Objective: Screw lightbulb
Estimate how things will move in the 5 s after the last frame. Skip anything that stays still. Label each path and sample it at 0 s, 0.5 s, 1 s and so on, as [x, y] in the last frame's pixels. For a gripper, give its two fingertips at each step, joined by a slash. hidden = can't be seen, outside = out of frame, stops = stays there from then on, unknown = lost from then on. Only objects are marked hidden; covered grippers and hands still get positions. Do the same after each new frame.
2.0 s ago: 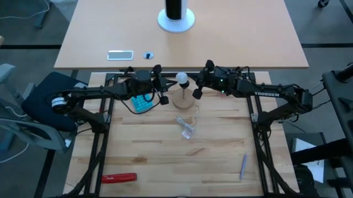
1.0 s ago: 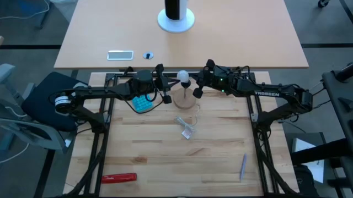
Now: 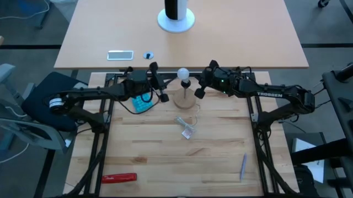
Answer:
robot's right gripper: [192, 74]/[192, 74] [194, 67]/[194, 67] [194, 68]/[194, 68] [193, 69]/[193, 69] [193, 69]/[193, 69] [191, 71]/[191, 71] stops

